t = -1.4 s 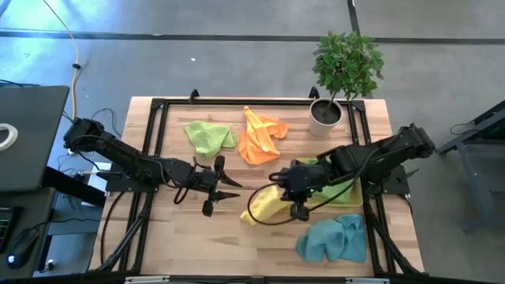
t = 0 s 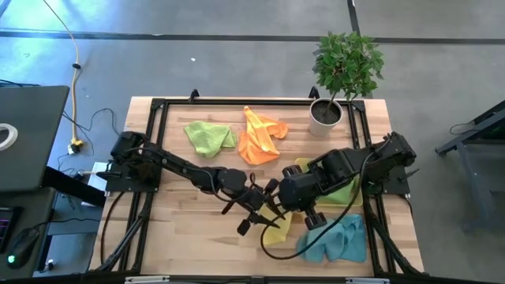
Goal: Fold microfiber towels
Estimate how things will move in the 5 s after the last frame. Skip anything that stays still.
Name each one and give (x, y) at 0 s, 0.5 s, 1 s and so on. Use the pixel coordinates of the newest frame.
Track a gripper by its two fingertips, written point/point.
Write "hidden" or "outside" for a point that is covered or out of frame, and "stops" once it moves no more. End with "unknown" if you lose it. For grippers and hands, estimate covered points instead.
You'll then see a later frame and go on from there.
yellow microfiber towel: (275, 222) (275, 222) (275, 223) (274, 224) (271, 224) (266, 210) (259, 189) (252, 167) (248, 147) (247, 154) (246, 193)
robot's left gripper: (285, 220)/(280, 228) (289, 212)/(285, 219) (284, 215)/(280, 223) (264, 222)/(261, 228) (258, 223)/(257, 224) (234, 206)/(234, 206) (221, 160)/(221, 160) (221, 142)/(221, 142) (208, 121)/(208, 121) (211, 167)/(211, 167) (216, 229)/(216, 229)
robot's right gripper: (292, 207)/(292, 207) (296, 211)/(296, 211) (294, 208)/(294, 208) (293, 203)/(293, 203) (290, 199)/(290, 199) (287, 191)/(287, 191) (279, 150)/(279, 150) (276, 141)/(276, 141) (273, 121)/(273, 121) (272, 170)/(272, 170) (276, 226)/(276, 226)

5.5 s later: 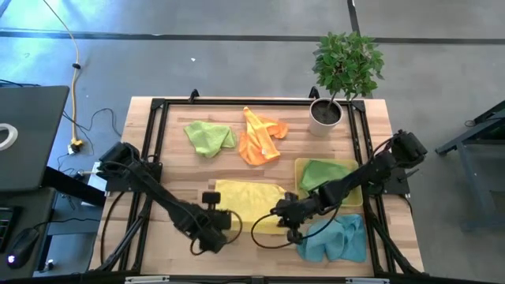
robot's left gripper: (219, 219)/(219, 219) (225, 195)/(225, 195) (225, 188)/(225, 188) (224, 183)/(224, 184) (224, 172)/(226, 178) (213, 192)/(214, 199) (207, 227)/(209, 233) (226, 231)/(228, 236) (224, 224)/(226, 230) (224, 216)/(226, 223) (223, 217)/(225, 224)
robot's right gripper: (278, 227)/(278, 227) (279, 203)/(279, 203) (276, 194)/(276, 193) (276, 196)/(277, 190) (276, 201)/(277, 194) (276, 198)/(280, 194) (275, 190)/(279, 186) (266, 192)/(269, 187) (272, 187)/(277, 180) (276, 187)/(281, 180) (271, 185)/(273, 176)

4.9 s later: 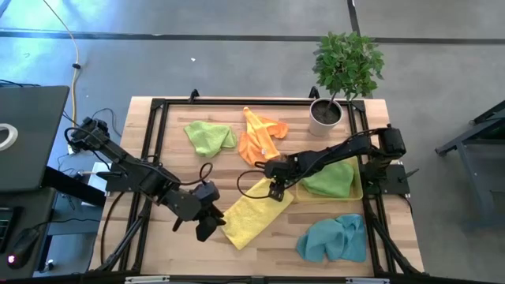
yellow microfiber towel: (256, 212) (254, 210) (252, 207) (252, 207) (252, 207) (252, 207) (254, 205) (259, 200) (261, 197) (257, 200) (255, 202)
robot's right gripper: (270, 186)/(273, 178) (272, 186)/(274, 177) (266, 175)/(269, 166) (270, 180)/(275, 173) (270, 187)/(274, 179) (269, 189)/(273, 182) (272, 183)/(273, 183) (282, 175)/(282, 175) (276, 174)/(276, 174) (264, 198)/(264, 198) (255, 209)/(255, 209)

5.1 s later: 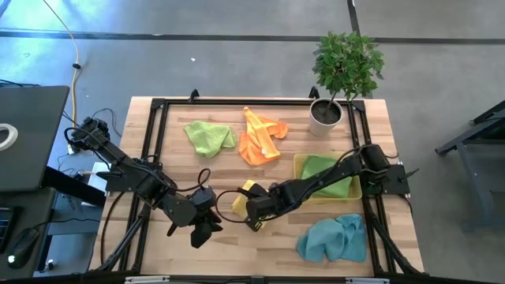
yellow microfiber towel: (255, 203) (256, 202) (256, 202) (256, 202) (256, 202) (256, 200) (262, 189) (292, 173) (310, 171) (319, 175) (322, 177)
robot's right gripper: (255, 209)/(255, 209) (253, 222)/(255, 214) (262, 232)/(259, 224) (262, 231)/(259, 223) (263, 222)/(262, 218) (261, 219)/(261, 219) (270, 183)/(270, 183) (308, 163)/(308, 163) (325, 172)/(325, 172) (336, 181)/(336, 181) (337, 184)/(342, 183)

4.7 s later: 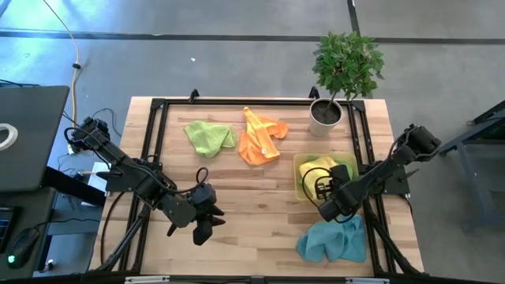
blue microfiber towel: (333, 239) (333, 239) (333, 239) (333, 239) (331, 241) (305, 238) (276, 214) (257, 199) stops
robot's left gripper: (224, 215)/(225, 222) (224, 215)/(225, 222) (223, 216)/(224, 224) (226, 219)/(227, 226) (231, 221)/(231, 228) (228, 226)/(229, 233) (228, 226)/(229, 233) (227, 225)/(227, 233) (233, 227)/(233, 234) (236, 230)/(238, 236) (238, 230)/(239, 237)
robot's right gripper: (337, 181)/(337, 181) (339, 188)/(346, 185) (317, 234)/(320, 226) (319, 246)/(317, 238) (313, 249)/(313, 247) (285, 228)/(285, 228) (249, 189)/(249, 189) (246, 178)/(249, 173) (269, 194)/(271, 188) (276, 198)/(275, 191) (276, 197)/(276, 191)

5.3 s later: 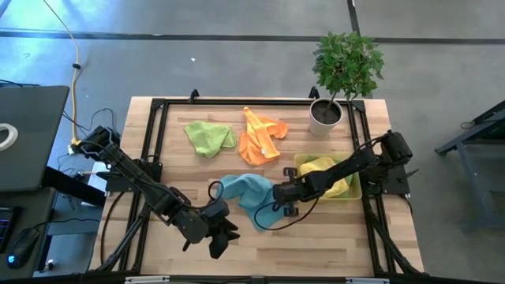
blue microfiber towel: (253, 198) (260, 195) (266, 192) (265, 189) (265, 180) (270, 168) (274, 163) (271, 165) (270, 166) stops
robot's left gripper: (238, 230)/(239, 237) (241, 225)/(242, 232) (255, 187)/(257, 195) (265, 161)/(269, 171) (252, 167)/(255, 173) (257, 182)/(259, 188) (260, 151)/(267, 161) (259, 139)/(266, 149) (256, 136)/(263, 144) (246, 143)/(253, 151) (244, 150)/(252, 156)
robot's right gripper: (280, 193)/(280, 193) (282, 190)/(282, 190) (279, 181)/(279, 181) (274, 167)/(274, 167) (273, 155)/(273, 155) (278, 136)/(278, 136) (274, 138)/(274, 138) (267, 142)/(267, 142) (266, 145)/(266, 145) stops

